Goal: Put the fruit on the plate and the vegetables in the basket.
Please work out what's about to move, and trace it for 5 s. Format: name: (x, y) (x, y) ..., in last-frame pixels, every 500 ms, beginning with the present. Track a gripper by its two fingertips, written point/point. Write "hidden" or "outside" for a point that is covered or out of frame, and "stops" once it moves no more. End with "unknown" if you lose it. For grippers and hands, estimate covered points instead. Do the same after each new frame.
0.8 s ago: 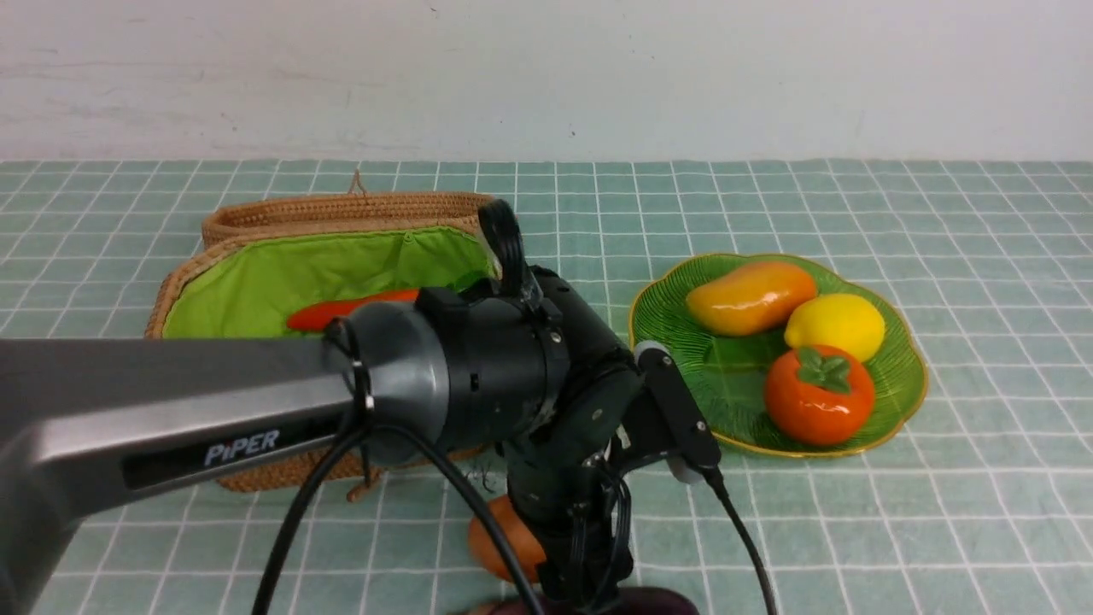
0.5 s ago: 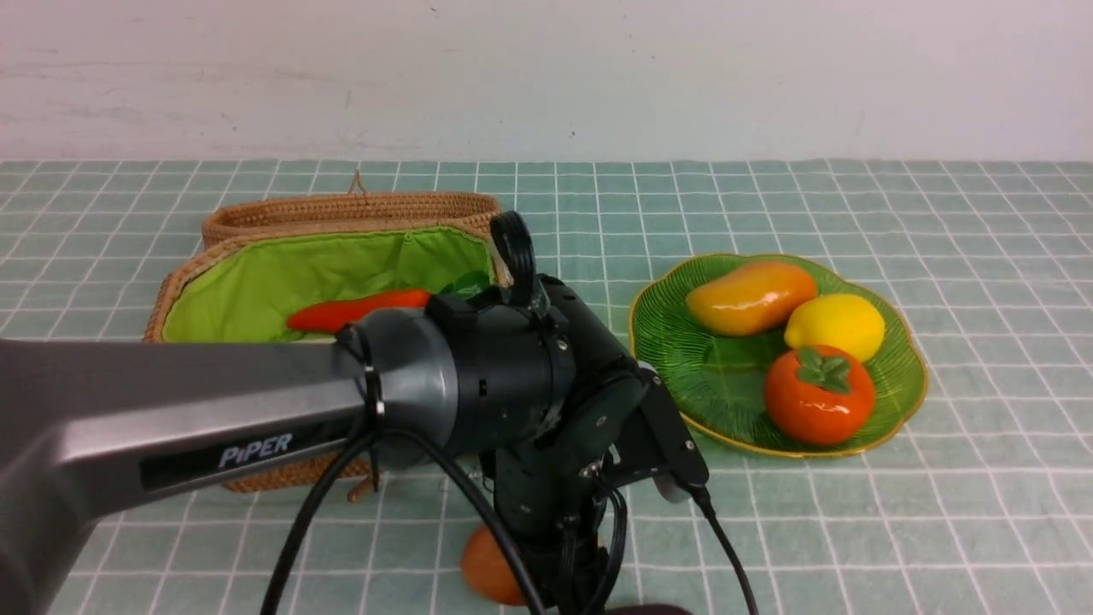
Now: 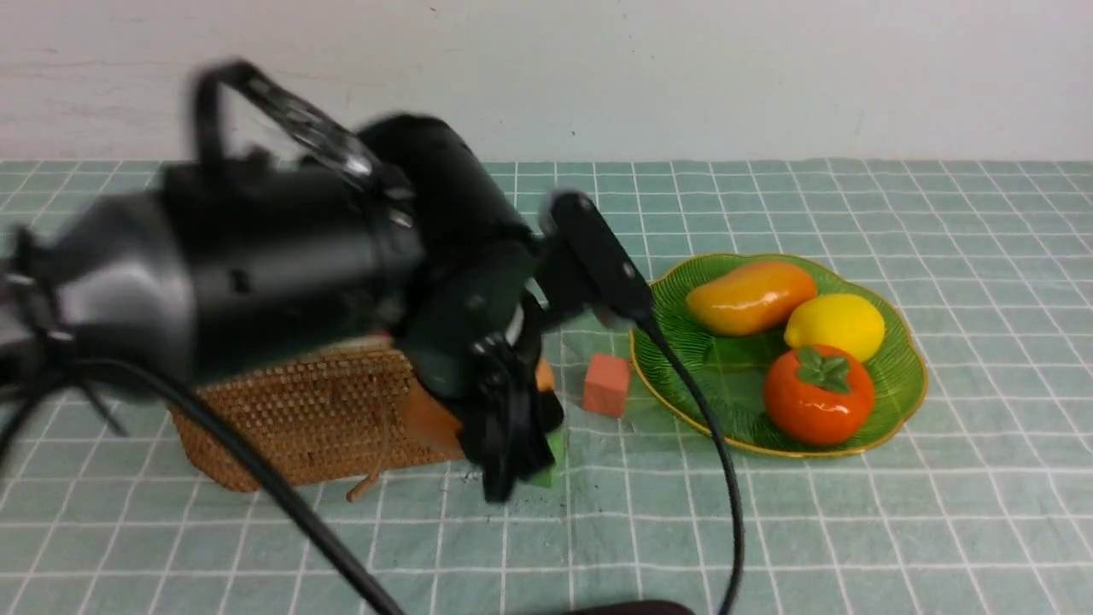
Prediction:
orange-brown potato: (473, 403) (217, 191) (237, 252) (256, 314) (268, 350) stops
purple eggplant: (618, 613) (618, 613) (618, 613) (618, 613) hidden hidden (400, 285) (354, 301) stops
robot's left gripper: (459, 338)/(504, 416) (176, 139)/(271, 150) (230, 249)/(329, 250) (355, 346)/(436, 412) (631, 586)/outside outside (488, 186)/(527, 250) (369, 173)/(420, 242) (248, 142)/(322, 192) outside outside

